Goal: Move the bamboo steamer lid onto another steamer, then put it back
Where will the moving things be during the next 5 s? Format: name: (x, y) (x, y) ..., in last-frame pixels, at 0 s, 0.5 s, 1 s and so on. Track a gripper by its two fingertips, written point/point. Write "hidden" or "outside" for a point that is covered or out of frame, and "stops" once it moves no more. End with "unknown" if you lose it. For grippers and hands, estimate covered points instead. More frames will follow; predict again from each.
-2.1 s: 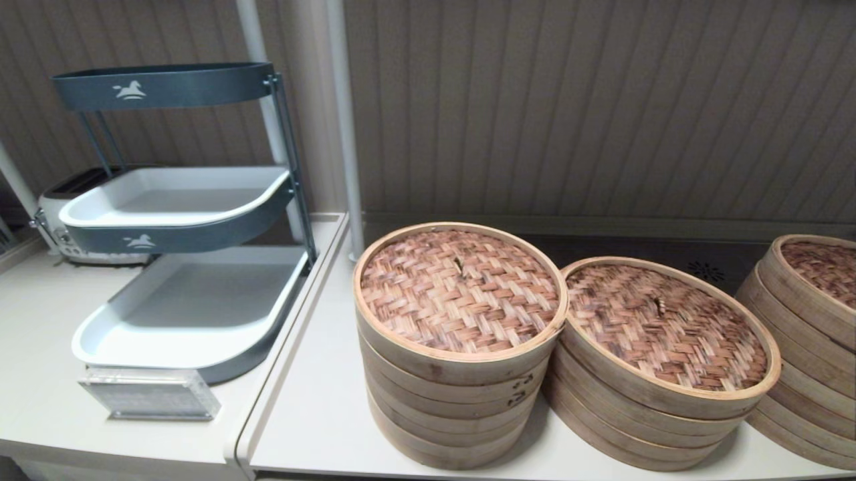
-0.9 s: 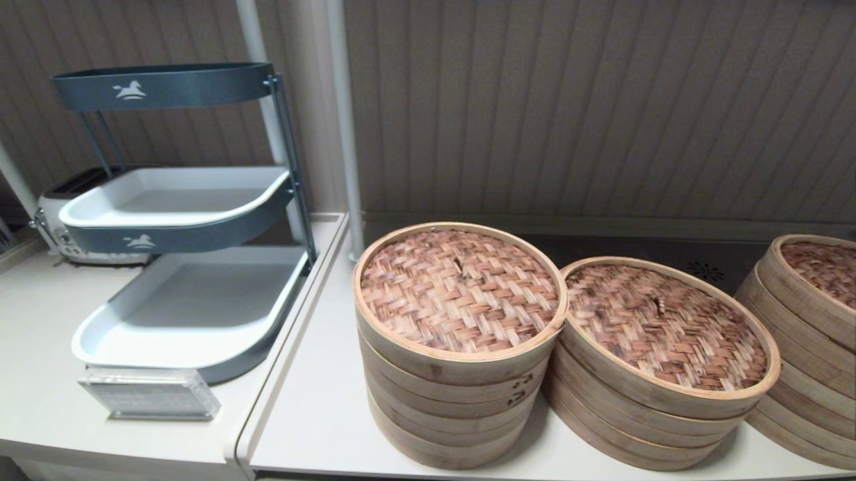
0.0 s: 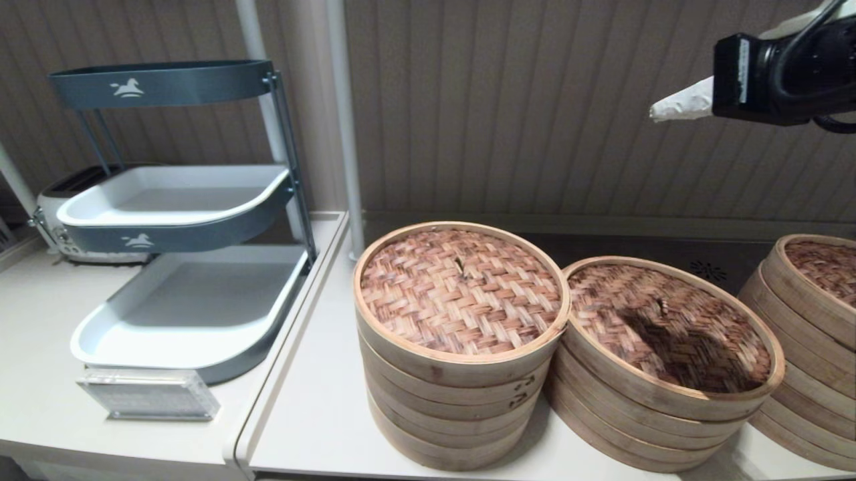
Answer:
robot's right gripper: (649, 114)/(651, 115) (569, 156)/(572, 156) (522, 192)/(524, 192) (490, 217)/(492, 216) (471, 237)/(482, 231) (445, 259)/(484, 236) (434, 268)/(482, 239) (432, 272)/(483, 240) (448, 262)/(456, 257) (445, 268)/(448, 267) (454, 247)/(456, 246)

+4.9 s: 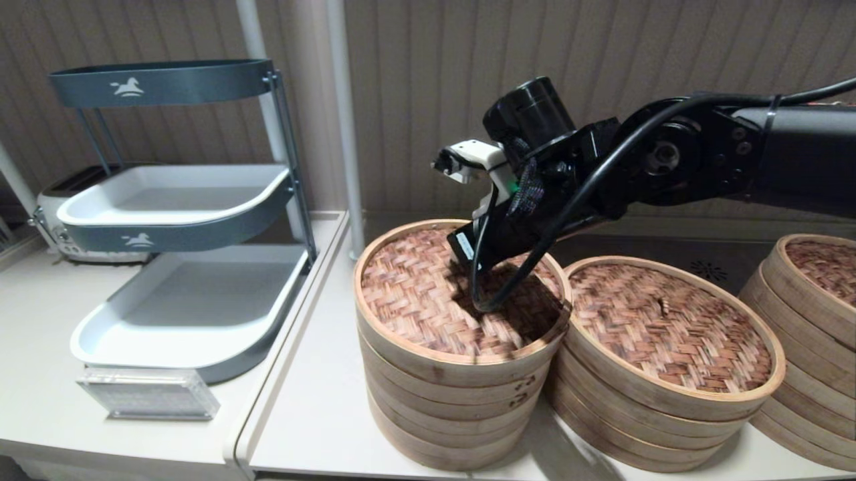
woven bamboo steamer lid: (463, 299) (470, 284) (494, 265) (535, 256) (584, 251) (636, 260) (665, 271) (673, 277) (679, 283) (677, 293) (674, 296)
robot's right gripper: (451, 253)/(453, 252) (461, 235)/(463, 234) (483, 217)/(485, 216) (521, 204)/(523, 203) (574, 197)/(576, 195) (624, 209)/(627, 208) (654, 222)/(656, 221) (655, 232)/(657, 231) (667, 237)/(669, 237) (667, 250)/(669, 249) (662, 255)/(664, 254)

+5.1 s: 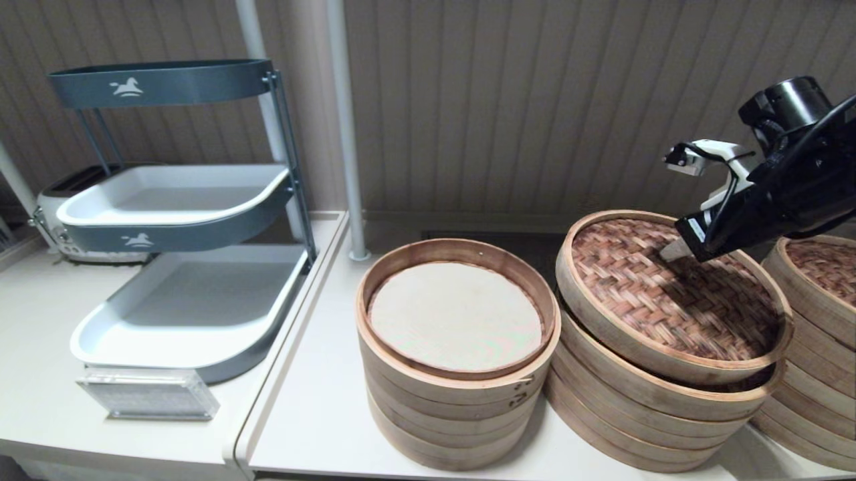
robot's right gripper: (661, 253)/(663, 253) (664, 243)/(666, 243) (681, 243)/(682, 242) (677, 250)/(678, 249) (670, 257)/(672, 256) (671, 256)/(673, 255) (676, 252)/(677, 251) (683, 255)/(685, 254) (681, 257)/(683, 256) (676, 261)/(677, 260) (670, 266)/(671, 265)

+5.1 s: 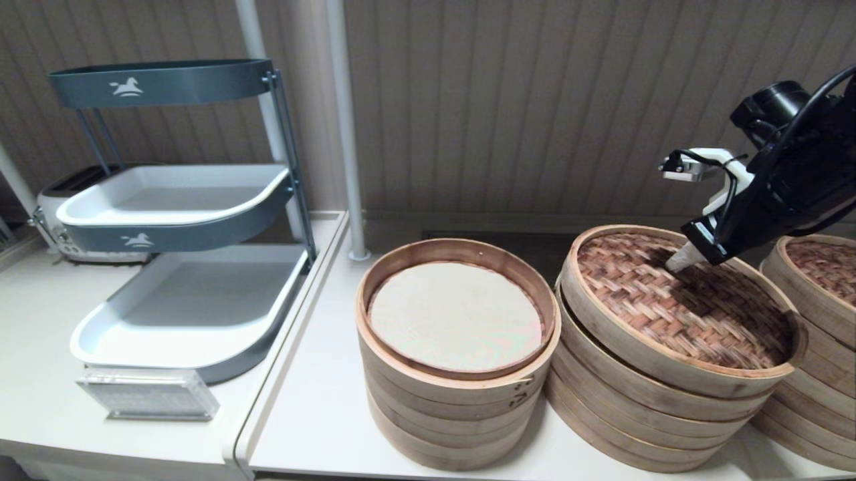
robot's right gripper: (669, 266)/(671, 265) (665, 271)/(667, 270) (663, 274)/(665, 273) (653, 276)/(676, 266) (652, 272)/(691, 255) (693, 246)/(732, 229) (821, 258)/(824, 257) (583, 191)/(584, 189) outside outside outside

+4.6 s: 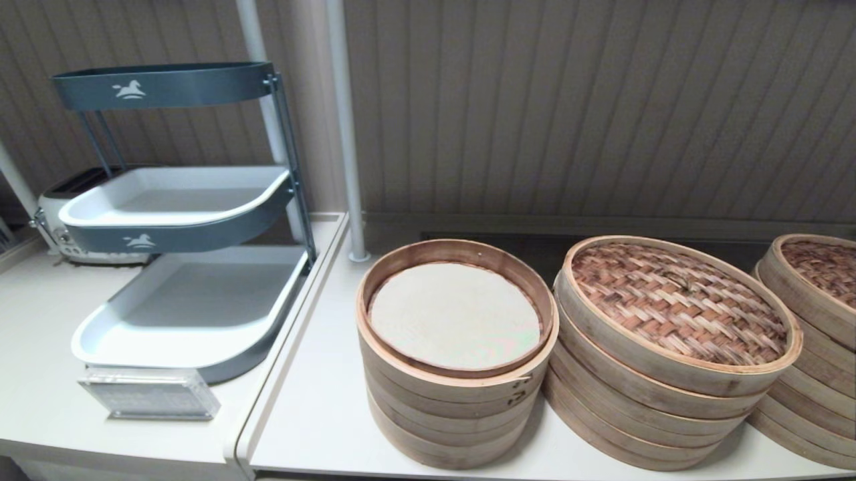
robot's right gripper: outside outside outside outside outside outside outside outside (752, 176)/(754, 176) (742, 204)/(745, 204) (718, 232)/(720, 232)

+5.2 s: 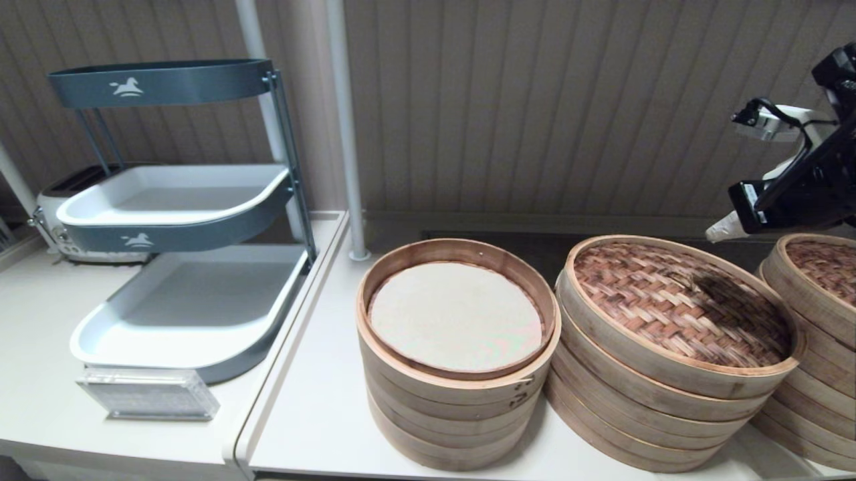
robot's right gripper: (706, 238)/(713, 237) (683, 250)/(727, 242) (665, 267)/(720, 254) (661, 280)/(717, 260) (653, 283)/(707, 265) (657, 296)/(712, 278) (660, 287)/(716, 269) (663, 288)/(722, 268) (655, 288)/(712, 268) (644, 287)/(699, 267) (644, 290)/(694, 272)

